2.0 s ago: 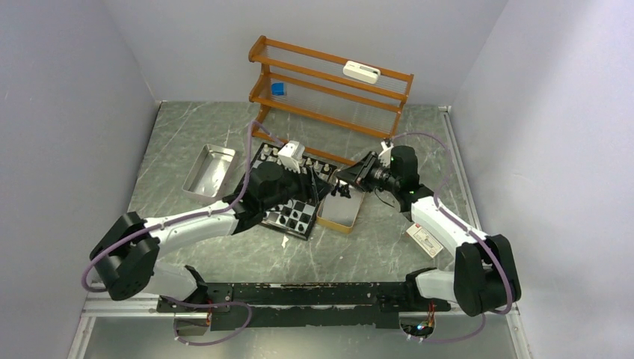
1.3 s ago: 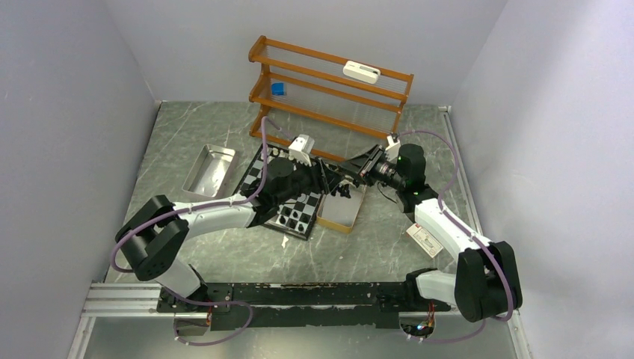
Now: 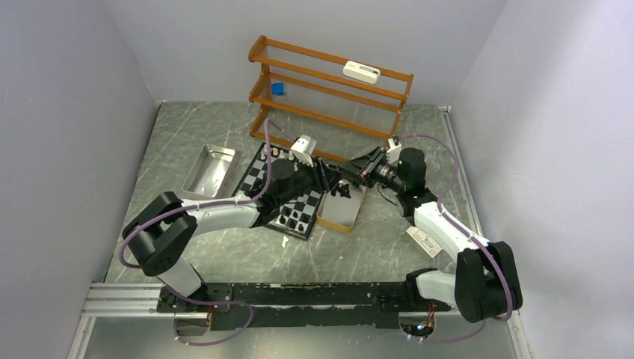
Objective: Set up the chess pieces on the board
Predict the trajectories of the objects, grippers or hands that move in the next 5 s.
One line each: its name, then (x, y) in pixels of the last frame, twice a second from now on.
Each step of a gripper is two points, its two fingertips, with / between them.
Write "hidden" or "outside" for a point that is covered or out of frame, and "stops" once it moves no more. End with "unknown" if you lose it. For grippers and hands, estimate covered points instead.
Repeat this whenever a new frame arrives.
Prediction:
black chess pawn: (337, 171) (337, 172) (334, 177) hidden hidden hidden (252, 193) (253, 195) stops
robot's left gripper: (338, 172)/(345, 175) (341, 173)/(342, 173) (337, 179)/(338, 180) (337, 178)/(337, 179) (286, 170)/(287, 171) (256, 173)/(257, 174) (254, 187)/(255, 187) (254, 195)/(255, 195) (256, 199)/(257, 199) stops
robot's right gripper: (340, 164)/(341, 166) (340, 164)/(341, 166) (340, 172)/(341, 174) (342, 183)/(344, 186) (348, 179)/(359, 184) (351, 186)/(369, 189) (355, 185)/(374, 188) stops

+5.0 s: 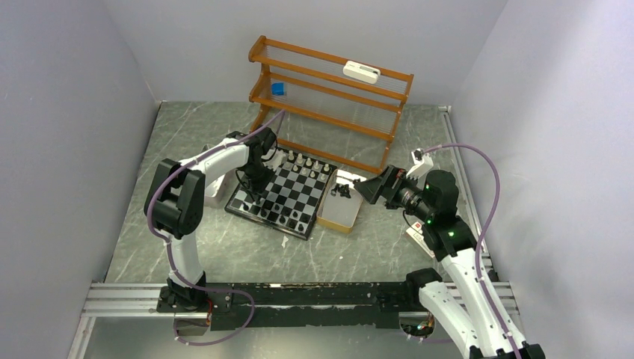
robot's left gripper: (257, 201)/(259, 202) (258, 201)/(261, 203) (258, 201)/(262, 203) (256, 189)/(265, 194) (240, 161)/(266, 174) (227, 185)/(253, 196) (224, 183)/(250, 193) (223, 183)/(249, 193) (223, 184)/(249, 193) (223, 183)/(248, 192) (228, 187)/(248, 191)
robot's right gripper: (356, 184)/(376, 187) (356, 185)/(376, 188) (356, 185)/(375, 188) (356, 187)/(376, 192) (355, 188)/(370, 191) (342, 191)/(352, 188) (342, 196)/(352, 191) (343, 196)/(351, 191) (345, 197)/(351, 193) (346, 196)/(348, 195) (345, 192)/(346, 191)

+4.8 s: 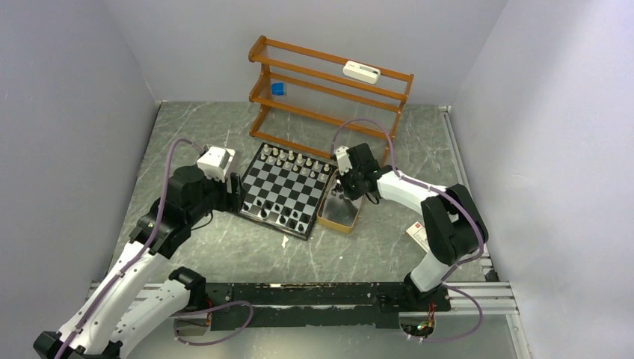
robot's left gripper: (224, 184)/(246, 190) (244, 187)/(262, 188) (267, 179)/(283, 180) (268, 190)/(281, 189) (265, 189)/(278, 189) (233, 173)/(254, 174) (190, 171)/(223, 175) (171, 174)/(206, 175) (160, 177)/(196, 175) stops
robot's right gripper: (346, 194)/(347, 193) (329, 188)/(330, 187) (284, 205)/(285, 204) (280, 195)/(281, 194) (280, 193)/(281, 192) (279, 193)/(280, 192) (272, 210)/(273, 209) (276, 212)/(277, 211) (257, 199)/(258, 198) stops

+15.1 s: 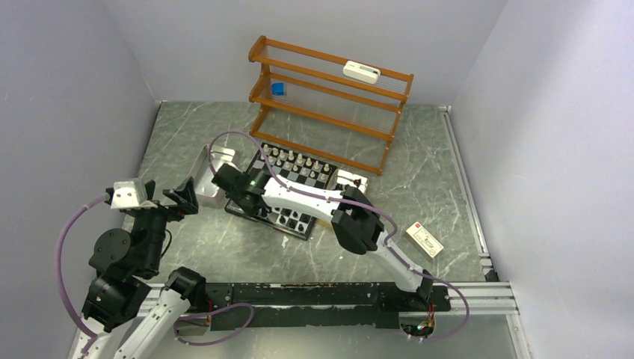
robot's left gripper: (154, 179)/(190, 176) (168, 177)/(203, 176) (217, 176)/(246, 184) (215, 177)/(245, 187) (213, 177)/(243, 186) (213, 177)/(243, 186) (213, 177)/(243, 186) (213, 177)/(243, 185) (216, 176)/(244, 182) (251, 166)/(269, 168) (297, 170)/(311, 175)
robot's right gripper: (253, 209)/(258, 204) (268, 184)/(275, 179) (335, 180)/(341, 179) (347, 190)/(352, 189) (346, 189)/(351, 188) (345, 189)/(351, 188) (344, 186)/(351, 185) (345, 186)/(349, 184) (342, 181)/(346, 180) (317, 168)/(319, 170) (314, 156)/(315, 159)

